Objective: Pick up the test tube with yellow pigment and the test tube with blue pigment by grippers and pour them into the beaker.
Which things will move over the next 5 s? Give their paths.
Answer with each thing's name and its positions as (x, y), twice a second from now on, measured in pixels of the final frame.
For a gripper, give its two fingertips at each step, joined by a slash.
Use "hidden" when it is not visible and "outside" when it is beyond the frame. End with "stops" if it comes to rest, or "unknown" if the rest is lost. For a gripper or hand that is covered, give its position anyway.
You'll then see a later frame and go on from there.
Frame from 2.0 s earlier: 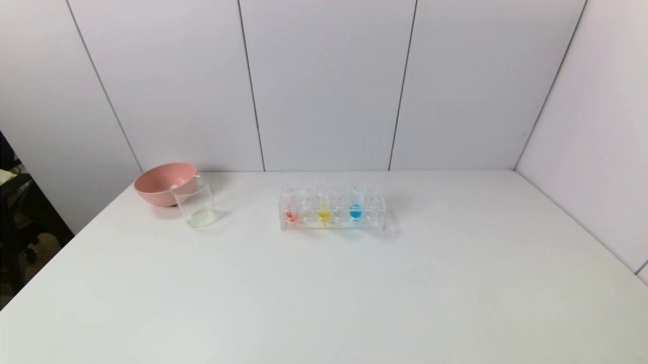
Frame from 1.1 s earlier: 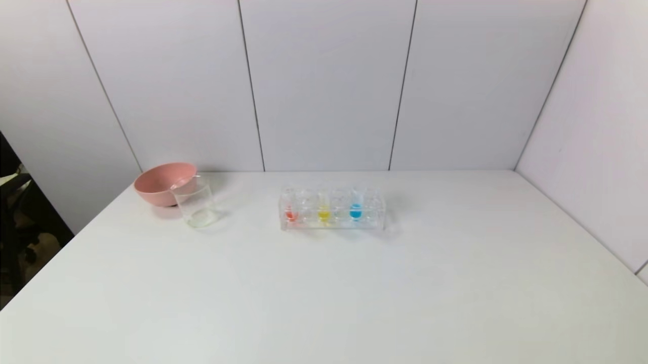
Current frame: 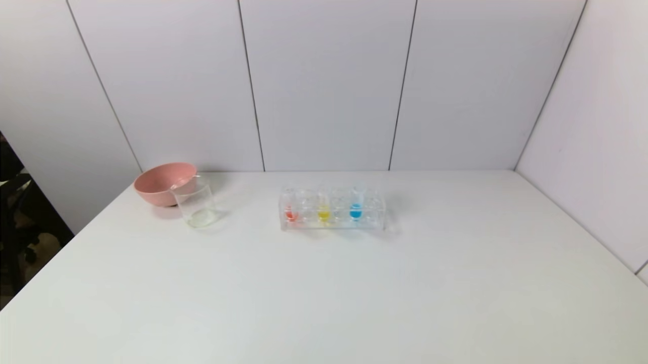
robot's left gripper: outside outside/(21, 281) (38, 187)/(105, 181) (120, 162)/(175, 158) (194, 178)/(247, 172) (234, 183)/(287, 183) (260, 189)/(313, 188) (278, 198)/(329, 199) (289, 203)/(337, 205) (291, 202)/(337, 203) (293, 198)/(337, 199)

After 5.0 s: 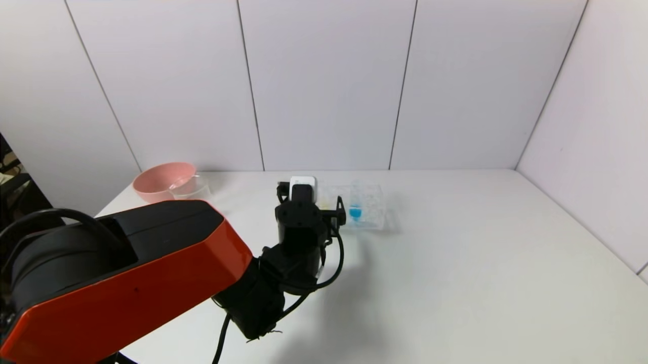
robot's left gripper: (293, 198)/(337, 199) (297, 194)/(340, 195) (300, 190)/(343, 190) (299, 185)/(341, 185) (298, 182)/(339, 182) (299, 182)/(338, 182) (298, 183)/(335, 183) (297, 182)/(332, 182) (296, 183)/(330, 183) (302, 185)/(324, 186) (309, 186)/(320, 187)

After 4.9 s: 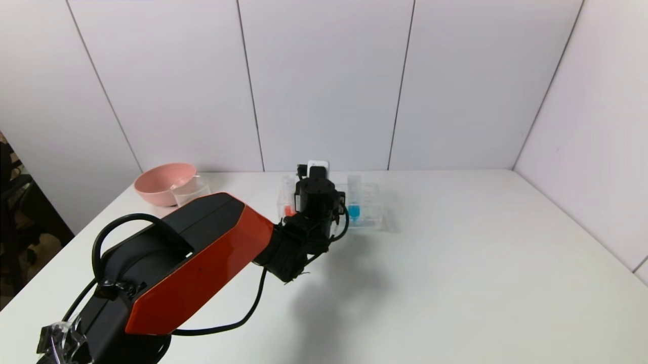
robot's left gripper: (309, 186)/(320, 186) (309, 186)/(319, 187) (309, 184)/(319, 185) (309, 180)/(320, 180) (307, 169)/(319, 170) (306, 158)/(318, 158) (309, 144)/(321, 144) (305, 130)/(318, 130) (276, 114)/(290, 114) (222, 116)/(236, 115) (167, 115)/(181, 114)

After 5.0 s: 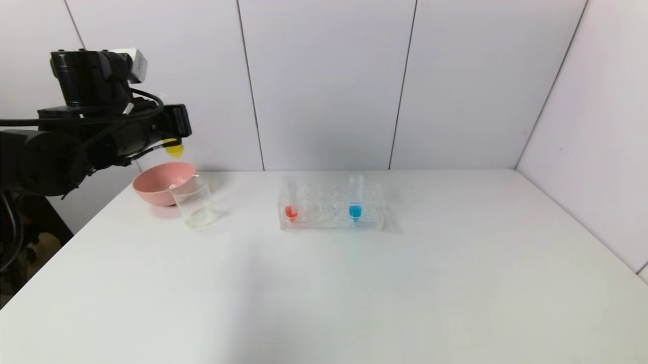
test tube with yellow pigment: (168, 126) (115, 128) (106, 130) (108, 134) (115, 138) (124, 144) (124, 147) (124, 151) (124, 154) (126, 158) (128, 160)
robot's left gripper: (167, 115)/(181, 114) (116, 118)/(130, 116) (108, 121)/(123, 118) (114, 127)/(128, 125) (117, 123)/(131, 124) (135, 133)/(147, 136) (141, 135)/(150, 141) (142, 138)/(148, 148) (147, 152)/(150, 163) (150, 158)/(152, 169) (151, 161)/(152, 172)

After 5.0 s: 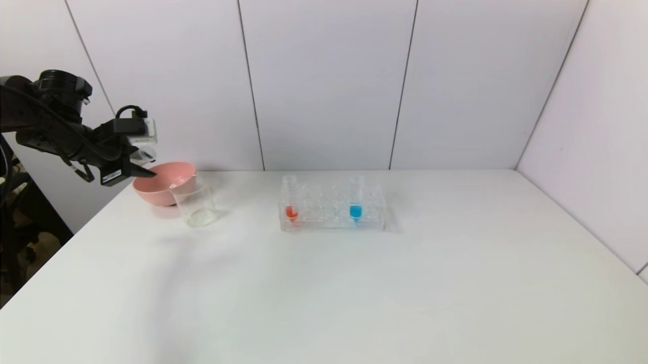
test tube with yellow pigment: (128, 160) (130, 162) (133, 164) (136, 167) (136, 167) (136, 168) (138, 170) (141, 172) (142, 173) stops
robot's left gripper: (151, 161)/(152, 172) (152, 162)/(153, 173) (155, 164)/(155, 176) (158, 168)/(158, 179) (159, 169)/(158, 180) (156, 169)/(156, 181) (156, 171)/(155, 183) (159, 174)/(157, 185) stops

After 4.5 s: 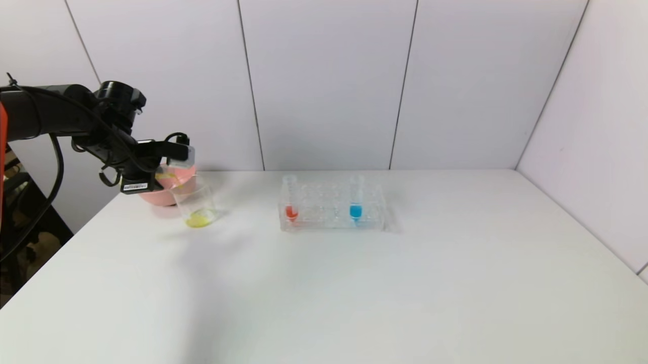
test tube with yellow pigment: (146, 174) (146, 174) (147, 174) (148, 174) (148, 174) (148, 174) (149, 172) (148, 161) (148, 136) (139, 134) (135, 145)
robot's left gripper: (162, 174)/(161, 185) (162, 174)/(162, 185) (163, 174)/(163, 185) (162, 173)/(162, 184) (161, 172)/(160, 183) (161, 171)/(160, 183) (162, 171)/(160, 182) (159, 158)/(164, 169) (159, 131)/(171, 135) (147, 125)/(159, 125) (140, 138)/(152, 138)

